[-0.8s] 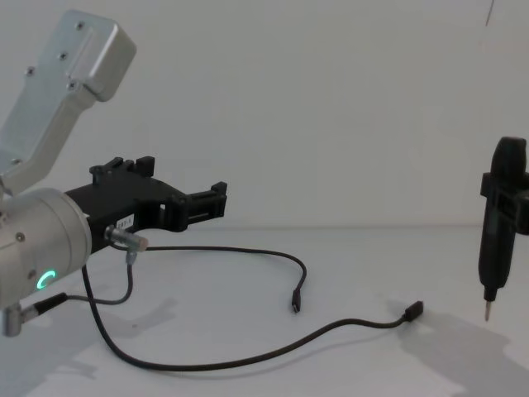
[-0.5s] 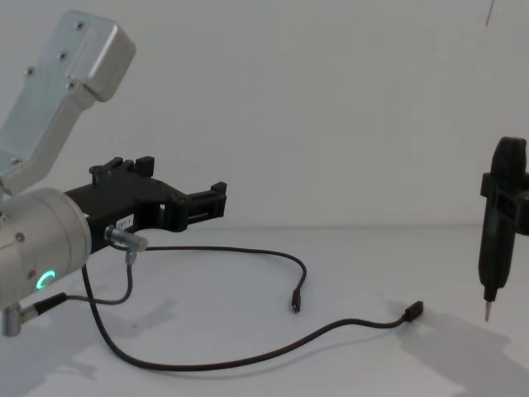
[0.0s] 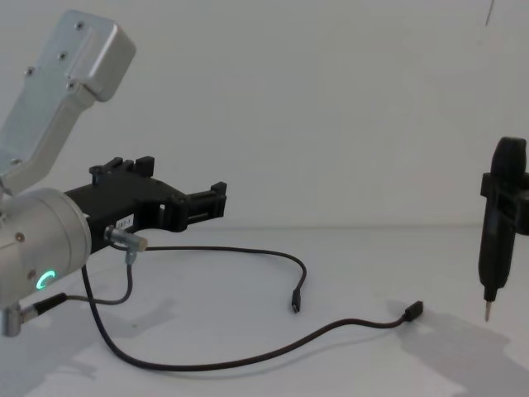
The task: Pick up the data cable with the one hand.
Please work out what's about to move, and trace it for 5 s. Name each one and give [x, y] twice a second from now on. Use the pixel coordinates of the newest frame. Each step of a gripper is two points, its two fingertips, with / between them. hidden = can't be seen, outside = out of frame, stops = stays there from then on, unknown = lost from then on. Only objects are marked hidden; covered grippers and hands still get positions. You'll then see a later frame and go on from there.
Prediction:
left gripper: [220, 198]/[146, 170] [229, 198]/[157, 169] [249, 195]/[178, 167] [297, 191]/[233, 169] [349, 206]/[294, 190] [378, 248]/[330, 227] [393, 284]/[350, 259] [397, 311]/[357, 283] [394, 324]/[359, 296] [387, 328]/[358, 303] [377, 329]/[358, 309]

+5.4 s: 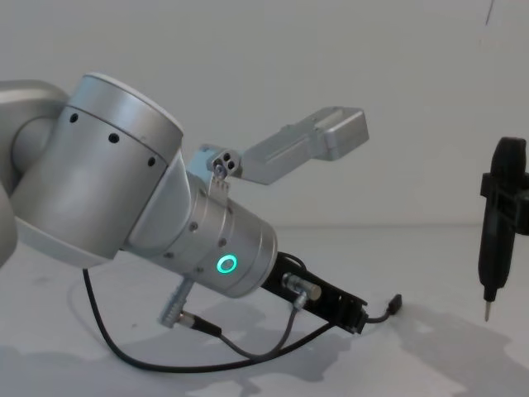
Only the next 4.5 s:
black data cable: [224, 313] [225, 311] [226, 309] [228, 292] [230, 279] [230, 276] stops
black test pen: [499, 223] [501, 207] [503, 190] [505, 145] [510, 106] [508, 101] [505, 105] [502, 107] [497, 105] [493, 105]
left gripper: [362, 323]/[360, 317] [365, 318]/[362, 312] [367, 313]/[364, 307] [370, 276]/[366, 269] [363, 249]/[360, 241] [359, 243]/[356, 234] [357, 240]/[354, 231] stops
right gripper: [501, 195]/[487, 184] [504, 179]/[489, 168] [508, 163]/[491, 152] [514, 112]/[498, 103] [524, 63]/[509, 56] [524, 58]/[509, 51] [521, 63]/[506, 57] [518, 67]/[503, 61] [514, 65]/[499, 60] [509, 65]/[495, 59]

